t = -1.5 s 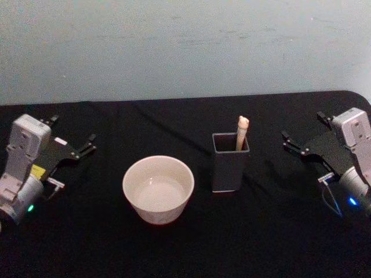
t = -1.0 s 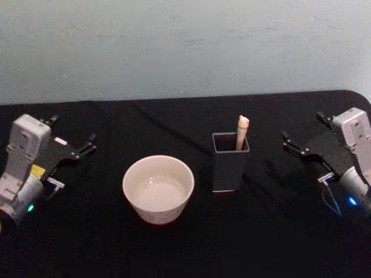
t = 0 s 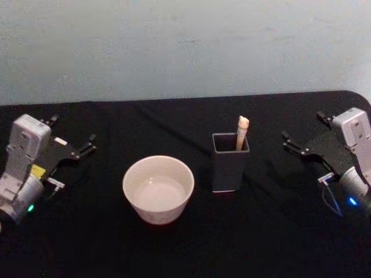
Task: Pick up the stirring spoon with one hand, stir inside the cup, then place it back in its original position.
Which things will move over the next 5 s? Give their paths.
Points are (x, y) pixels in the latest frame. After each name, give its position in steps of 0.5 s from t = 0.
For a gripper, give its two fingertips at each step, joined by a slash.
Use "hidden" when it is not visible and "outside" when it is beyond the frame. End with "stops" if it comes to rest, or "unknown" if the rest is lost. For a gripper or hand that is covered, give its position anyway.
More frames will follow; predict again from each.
metal spoon with cream handle: (238, 151) (238, 151) (238, 151) (238, 151) (238, 151) (238, 151) (238, 150) (237, 149) (236, 147) (239, 133) (242, 92)
robot's right gripper: (287, 134)/(320, 116) (287, 134)/(320, 116) (281, 133)/(314, 115) (257, 141)/(288, 121) (236, 140)/(265, 122) (228, 133)/(256, 116) (230, 132)/(254, 117) (236, 128)/(249, 121) (238, 127)/(245, 123) (243, 107)/(249, 103) (250, 62)/(258, 59)

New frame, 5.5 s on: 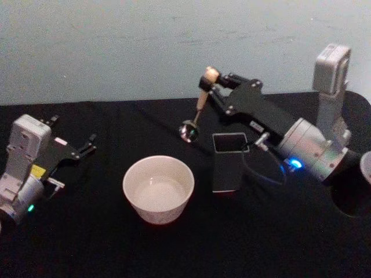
metal spoon with cream handle: (199, 107) (173, 139) (165, 158) (169, 162) (173, 166) (162, 169) (151, 171) (164, 162) (173, 172) (168, 169) (164, 165)
robot's right gripper: (205, 80)/(212, 74) (175, 118)/(180, 111) (162, 143)/(167, 135) (159, 149)/(164, 142) (171, 149)/(176, 141) (161, 169)/(166, 161) (149, 154)/(154, 147) (162, 144)/(167, 138) (171, 155)/(177, 148) (154, 168)/(159, 161) (149, 151)/(154, 144)

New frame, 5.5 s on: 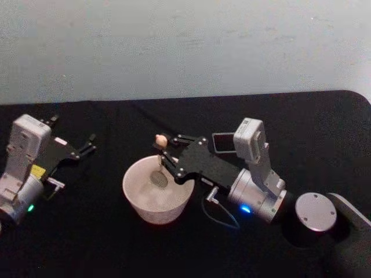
metal spoon with cream handle: (160, 162) (170, 170) (163, 180) (157, 173) (168, 166) (176, 170) (157, 184) (152, 168) (158, 165) (166, 145) (191, 129)
robot's right gripper: (157, 145)/(163, 138) (172, 148)/(178, 141) (160, 170)/(165, 162) (151, 151)/(157, 144) (160, 144)/(166, 138) (175, 153)/(180, 146) (155, 168)/(161, 160) (149, 151)/(155, 144) (156, 147)/(162, 141) (164, 131)/(170, 124) (193, 85)/(200, 78)

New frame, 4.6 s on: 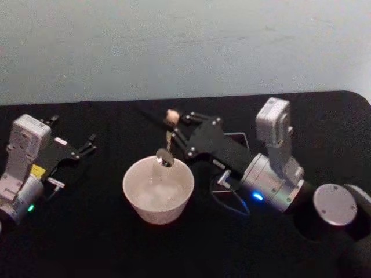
metal spoon with cream handle: (168, 140) (197, 126) (225, 113) (235, 117) (233, 132) (232, 144) (231, 150) (230, 152) (233, 152) stops
robot's right gripper: (168, 122)/(174, 115) (202, 77)/(209, 71) (237, 76)/(244, 70) (238, 92)/(245, 87) (234, 109)/(241, 105) (234, 121)/(241, 118) (234, 128)/(240, 125) (233, 130)/(240, 127) (228, 131)/(243, 123) (221, 135)/(250, 120) (230, 109)/(263, 94)

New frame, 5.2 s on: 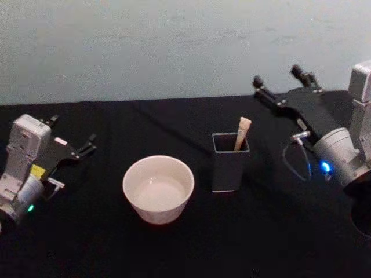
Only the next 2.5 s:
robot's right gripper: (257, 81)/(294, 70) (265, 128)/(300, 115) (262, 136)/(295, 123) stops

